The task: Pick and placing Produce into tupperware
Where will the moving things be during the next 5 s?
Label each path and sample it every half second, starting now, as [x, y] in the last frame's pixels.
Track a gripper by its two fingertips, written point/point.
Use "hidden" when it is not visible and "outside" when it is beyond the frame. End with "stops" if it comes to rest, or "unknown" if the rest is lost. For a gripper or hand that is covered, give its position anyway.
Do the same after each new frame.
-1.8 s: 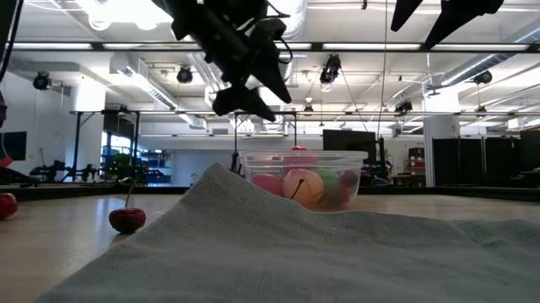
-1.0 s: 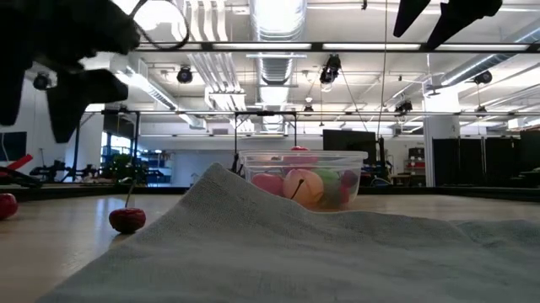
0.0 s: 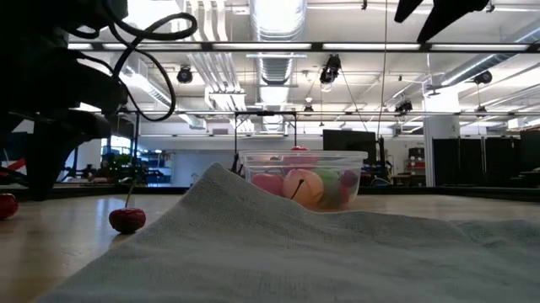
red cherry: [3, 206] [3, 206] [7, 207] [57, 167] [244, 104] hidden hidden hidden [283, 174] stops
robot's left gripper: [34, 200]/outside [29, 205]/outside [7, 213]/outside [57, 176]/[46, 175] [245, 111]/[244, 109] [262, 149]/[263, 146] [182, 93]/[156, 69] [146, 118]/[90, 101] [173, 126]/[122, 94] [154, 160]/[120, 150] [147, 184]/[112, 181]
robot's right gripper: [398, 27]/[420, 44] [397, 23]/[417, 42] [399, 30]/[419, 47] [401, 27]/[421, 45] [404, 11]/[424, 36] [407, 11]/[425, 36] [408, 18]/[423, 39] [403, 23]/[424, 41] [432, 16]/[448, 36] outside/[439, 10] outside/[456, 44]

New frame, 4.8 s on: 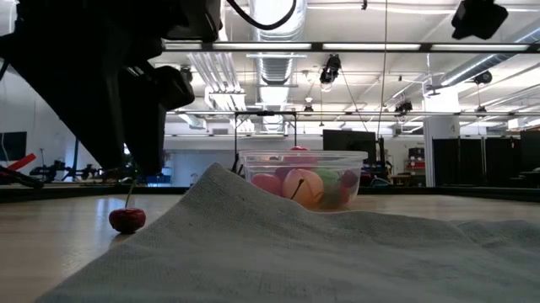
dark red cherry with stem: [127, 219] [127, 219] [127, 219] [127, 221] [179, 151] hidden hidden hidden hidden hidden hidden
robot's left gripper: [151, 168]/[116, 161] [142, 205]/[105, 208] [137, 211]/[114, 215] [137, 216]/[127, 218] [184, 150]/[179, 150] [274, 131]/[277, 129] [245, 127]/[247, 113] [210, 156]/[194, 151] [214, 191]/[198, 193] [202, 214]/[186, 222] [198, 217]/[192, 220]
robot's right gripper: outside/[455, 37] outside/[459, 40] outside/[459, 42] outside/[459, 43] outside/[459, 43] outside/[460, 43] outside/[458, 47] outside/[457, 50] stops

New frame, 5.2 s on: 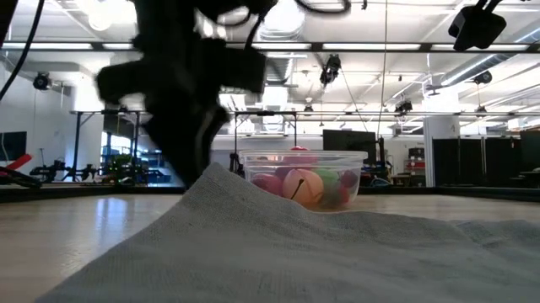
robot's left gripper: [201, 196]/[197, 198] [281, 120]/[285, 119] [280, 112]/[285, 96] [208, 128]/[205, 111] [154, 81]/[157, 59] [103, 103]/[100, 85] [96, 120]/[89, 109] [94, 125]/[86, 115] [94, 131]/[87, 122] [93, 137]/[85, 129] [94, 137]/[85, 129]
robot's right gripper: [492, 2]/[458, 52] [491, 2]/[459, 52] [492, 4]/[461, 54] outside/[432, 25] outside/[384, 36] [328, 59]/[334, 96] [310, 110]/[306, 134] [260, 164]/[268, 171] [270, 208]/[279, 201] [270, 224]/[278, 215] [254, 219]/[261, 214]

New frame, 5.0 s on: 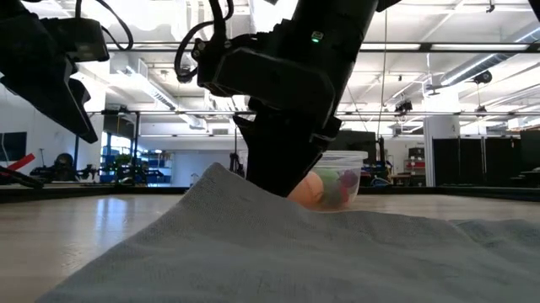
robot's left gripper: [94, 137]/[85, 129] [93, 137]/[84, 130] [95, 135]/[87, 126] [103, 130]/[96, 117] [116, 74]/[103, 49] [119, 39]/outside [113, 17]/outside [110, 3]/outside [117, 54]/[102, 27] [118, 77]/[104, 51] [120, 83]/[107, 57]
robot's right gripper: [254, 219]/[261, 214] [253, 194]/[258, 193] [285, 139]/[293, 141] [274, 118]/[296, 125] [281, 28]/[302, 53] outside/[345, 34] outside/[399, 12] outside/[428, 20] [448, 8]/[426, 46] [441, 31]/[422, 65] [438, 52]/[421, 82]

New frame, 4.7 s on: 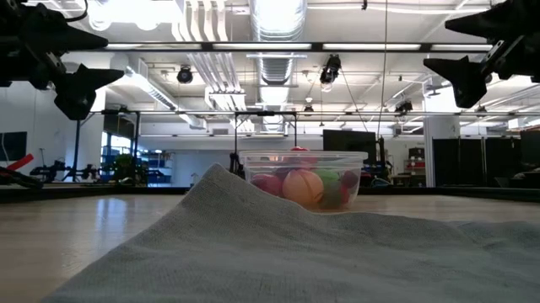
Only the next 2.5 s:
robot's right gripper: [441, 31]/[422, 65] [438, 54]/[421, 85] stops

